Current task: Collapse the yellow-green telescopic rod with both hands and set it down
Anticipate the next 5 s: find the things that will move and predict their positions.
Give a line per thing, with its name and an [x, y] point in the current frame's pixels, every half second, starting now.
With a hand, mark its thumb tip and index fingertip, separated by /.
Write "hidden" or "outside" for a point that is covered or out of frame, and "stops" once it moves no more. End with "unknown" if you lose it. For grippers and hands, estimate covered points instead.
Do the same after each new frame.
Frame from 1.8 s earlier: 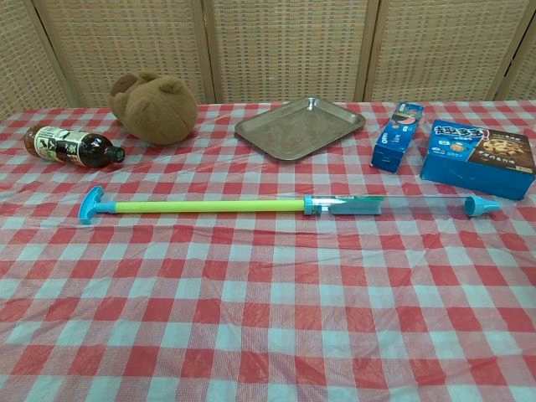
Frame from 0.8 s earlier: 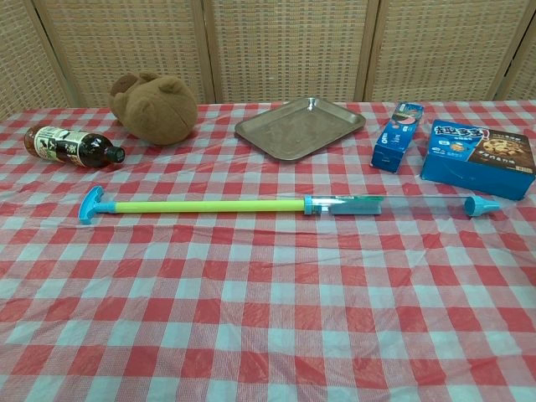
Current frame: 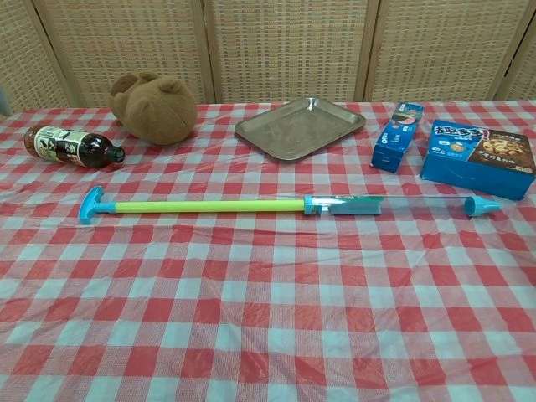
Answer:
yellow-green telescopic rod with blue ends: [290, 205] [290, 205] [290, 205] [290, 205] [290, 205] [290, 205] [291, 206] [294, 200] [285, 166] [291, 146] [288, 129]
left robot hand: [0, 138]/[8, 114] [72, 159]/[81, 140] [108, 185]/[114, 169] [115, 204]/[120, 188] [114, 210]/[119, 195] [115, 214]/[120, 200] [117, 217]/[123, 204] [119, 200]/[125, 187] [110, 166]/[114, 151] [92, 133]/[99, 117] [77, 116]/[82, 100]
right robot hand: outside outside outside outside outside outside outside outside outside [534, 130]/[506, 48] [494, 141]/[470, 75]

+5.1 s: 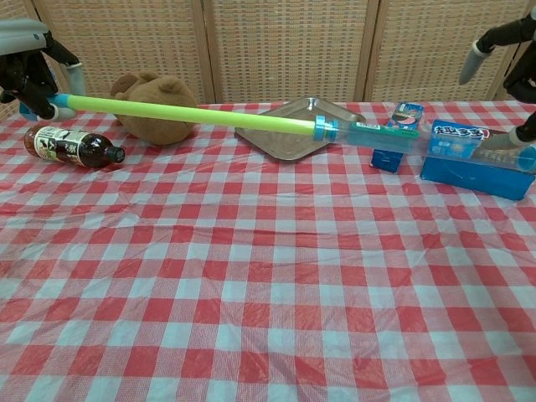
yellow-green telescopic rod with blue ends: [287, 126] [297, 117] [295, 108] [285, 105] [283, 103] [278, 110] [273, 111] [276, 117] [276, 128] [281, 134] [286, 138]
left robot hand: [75, 114]/[79, 97] [77, 106]/[81, 89] [70, 100]/[74, 84] [61, 100]/[65, 83] [59, 100]/[63, 83] [56, 107]/[61, 91] [65, 114]/[70, 97] [95, 126]/[100, 109] [126, 142]/[130, 126] [154, 149]/[157, 133] [167, 152]/[169, 135]
right robot hand: [483, 144]/[461, 82] [491, 155]/[472, 101] [513, 152]/[496, 104] [533, 151]/[517, 111] [524, 148]/[531, 116] [516, 145]/[523, 111] [494, 143]/[499, 109] [469, 144]/[472, 109] [436, 147]/[438, 114] [417, 152]/[418, 119] [406, 157]/[407, 125]

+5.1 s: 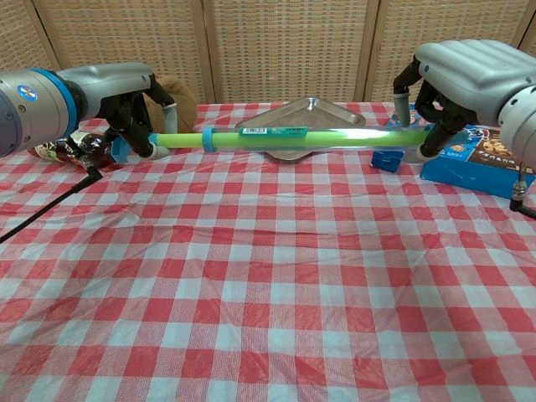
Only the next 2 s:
yellow-green telescopic rod with blue ends: [286, 139] [286, 162] [287, 210] stops
left robot hand: [168, 152]/[171, 136] [167, 168]/[179, 148] [137, 171]/[161, 106] [106, 157]/[129, 80] outside
right robot hand: [404, 158]/[405, 126] [416, 172]/[395, 120] [465, 194]/[429, 99] [494, 199]/[457, 97] outside

